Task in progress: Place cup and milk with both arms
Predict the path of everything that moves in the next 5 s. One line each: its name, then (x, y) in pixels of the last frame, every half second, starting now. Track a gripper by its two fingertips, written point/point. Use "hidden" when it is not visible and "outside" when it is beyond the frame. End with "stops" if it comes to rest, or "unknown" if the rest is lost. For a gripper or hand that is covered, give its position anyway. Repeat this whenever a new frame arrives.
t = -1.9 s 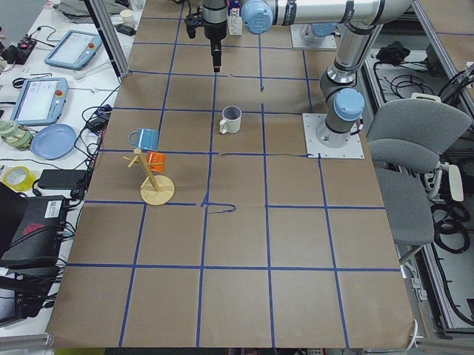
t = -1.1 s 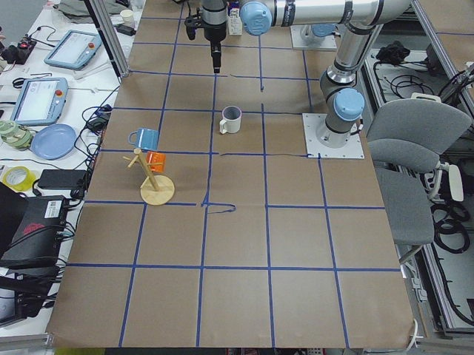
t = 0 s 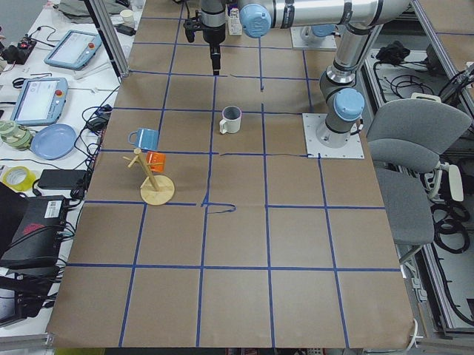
white mug: (231, 121) (231, 121) (231, 121) (231, 121) (231, 121) (231, 121) (229, 120) (227, 119) (216, 111) (194, 95) (185, 80)
right gripper: (216, 75)/(216, 72) (218, 82)/(218, 78) (222, 92)/(221, 88) (229, 107)/(227, 102) (235, 122)/(234, 117) (236, 128)/(235, 122) (234, 126)/(233, 121) (232, 122)/(231, 118) (221, 113)/(221, 109) (201, 96)/(201, 92) (191, 81)/(192, 78)

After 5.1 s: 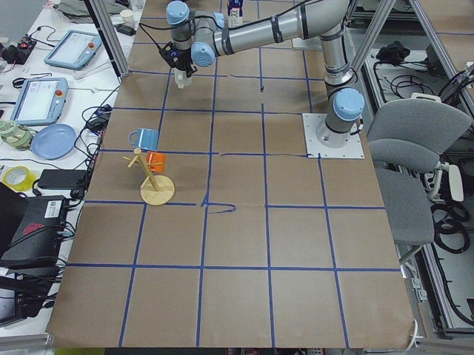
right gripper: (189, 76)/(190, 73) (189, 71)/(190, 68) (190, 68)/(191, 64) (192, 68)/(193, 65) (192, 70)/(193, 66) (191, 72)/(192, 68) (191, 74)/(191, 70) (189, 77)/(189, 72) (193, 78)/(193, 73) (199, 78)/(199, 73) (205, 75)/(205, 71)

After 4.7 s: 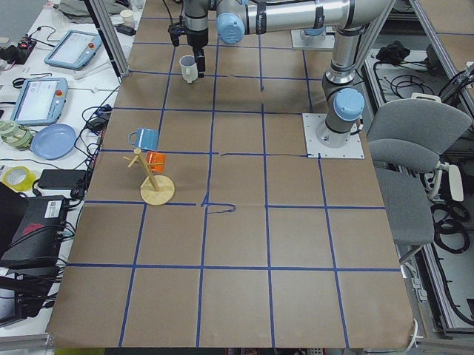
blue and white milk carton: hidden (221, 13) (210, 23) (196, 34) (188, 41) stops
right gripper: (201, 78)/(201, 73) (208, 72)/(208, 69) (211, 73)/(211, 70) (213, 75)/(213, 71) stops

